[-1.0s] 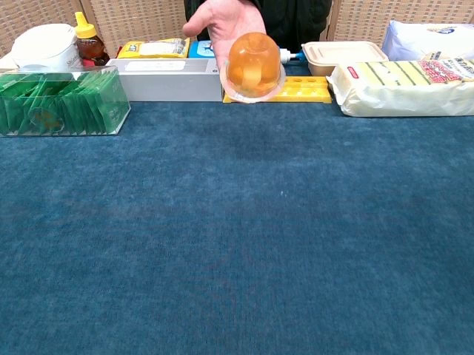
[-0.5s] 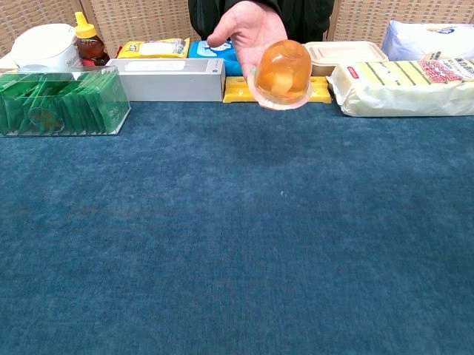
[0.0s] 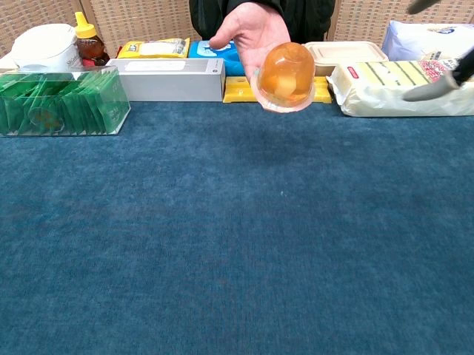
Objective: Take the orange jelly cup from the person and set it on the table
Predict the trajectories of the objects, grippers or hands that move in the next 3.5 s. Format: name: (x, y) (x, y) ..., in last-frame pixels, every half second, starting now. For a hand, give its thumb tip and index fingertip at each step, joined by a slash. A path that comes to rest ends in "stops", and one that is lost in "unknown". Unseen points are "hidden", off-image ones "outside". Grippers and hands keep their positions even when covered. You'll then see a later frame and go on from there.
orange jelly cup: (285, 78) (289, 75) (291, 69) (298, 61) (328, 58) (273, 146) (260, 178) (255, 192)
human hand on the left: (211, 45)/(271, 106) (215, 44)/(275, 103) (215, 41)/(277, 97) (218, 41)/(282, 92) (229, 33)/(298, 85) (200, 24)/(281, 70) (193, 14)/(282, 61) (190, 9)/(282, 56)
right robot hand: (404, 98)/(409, 11) (325, 102)/(291, 25) (312, 94)/(289, 36) (314, 74)/(298, 28) (352, 74)/(324, 19) (297, 158)/(263, 111) (293, 163)/(253, 105) (359, 155)/(314, 80)

